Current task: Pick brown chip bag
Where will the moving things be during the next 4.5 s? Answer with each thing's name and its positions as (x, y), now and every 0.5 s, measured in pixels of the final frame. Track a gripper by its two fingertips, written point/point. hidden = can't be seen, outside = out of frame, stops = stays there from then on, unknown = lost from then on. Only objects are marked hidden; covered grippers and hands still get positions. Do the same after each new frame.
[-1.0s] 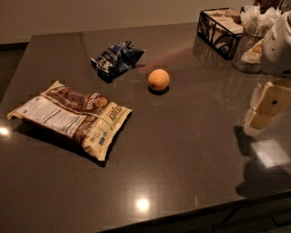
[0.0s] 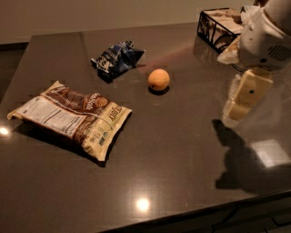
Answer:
brown chip bag: (74, 118) (74, 118) (74, 118) (74, 118) (74, 118) (73, 119) (72, 120) (71, 118) (70, 113) (75, 103)
robot gripper: (228, 124)/(219, 60) (191, 128)/(186, 65) (153, 136)/(154, 74) (121, 142)/(127, 82) (98, 143)/(107, 86) (85, 146)/(94, 93) (77, 147)/(86, 99) (79, 142)/(86, 113) (85, 134)/(89, 122) (91, 122)/(95, 112)

